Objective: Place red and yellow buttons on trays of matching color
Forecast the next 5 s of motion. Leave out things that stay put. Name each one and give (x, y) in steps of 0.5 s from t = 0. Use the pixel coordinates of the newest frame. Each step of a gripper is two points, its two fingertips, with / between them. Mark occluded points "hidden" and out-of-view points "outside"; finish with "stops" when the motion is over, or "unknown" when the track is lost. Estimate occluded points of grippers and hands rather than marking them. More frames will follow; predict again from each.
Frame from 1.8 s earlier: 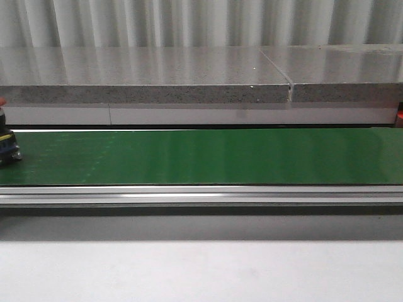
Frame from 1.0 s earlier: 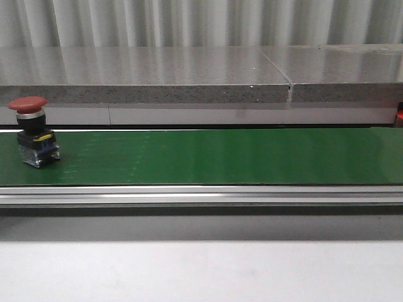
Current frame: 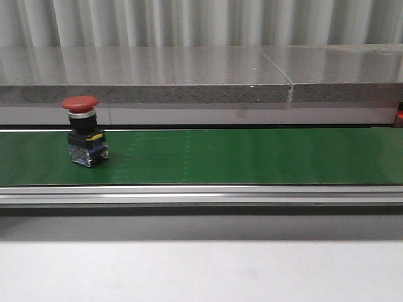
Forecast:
red mushroom push button: (85, 131) (110, 131) (135, 130) (160, 130) (186, 130) (211, 130) (236, 130) (261, 130) (287, 129) (314, 129) (341, 129)
yellow mushroom push button: hidden hidden hidden hidden hidden hidden hidden hidden (6, 134) (24, 133) (49, 132)

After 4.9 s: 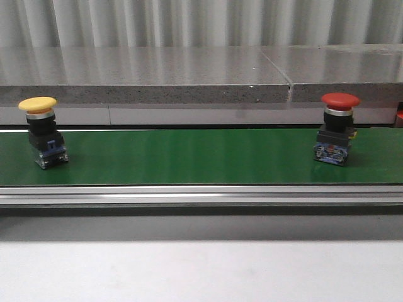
red mushroom push button: (336, 129) (362, 128) (386, 124) hidden hidden hidden hidden hidden hidden hidden hidden
yellow mushroom push button: (44, 132) (69, 132) (96, 132) (123, 131) (149, 131) (174, 131) (198, 131) (222, 130) (249, 130) (277, 130) (304, 130)
black robot gripper: outside (368, 130)/(390, 120) (382, 126)/(398, 118) outside outside outside outside outside outside outside (368, 126)/(401, 117)

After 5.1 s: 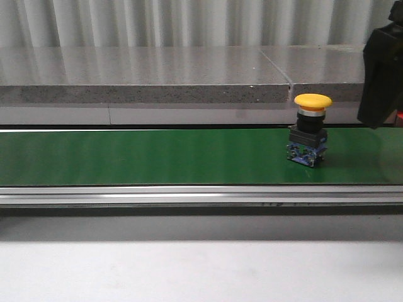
yellow mushroom push button: (309, 130) (334, 130) (359, 129) hidden hidden hidden hidden hidden hidden hidden hidden
black robot gripper: (368, 126)/(401, 117) (341, 135)/(381, 121) (349, 130)/(368, 121) outside outside outside outside outside outside outside outside

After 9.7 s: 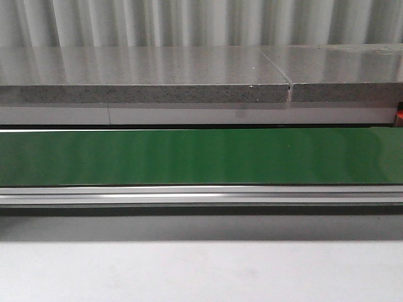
red mushroom push button: hidden hidden hidden hidden hidden hidden hidden (2, 130) (17, 130) (38, 129) (64, 129)

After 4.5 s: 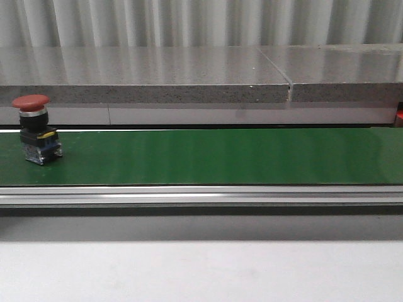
red mushroom push button: (37, 129) (63, 129) (89, 128) (114, 128) (138, 128) (162, 128) (186, 128) (211, 128) (235, 128) (260, 127) (285, 127)
yellow mushroom push button: hidden hidden hidden hidden hidden hidden hidden hidden (0, 140) (5, 134) (26, 133)

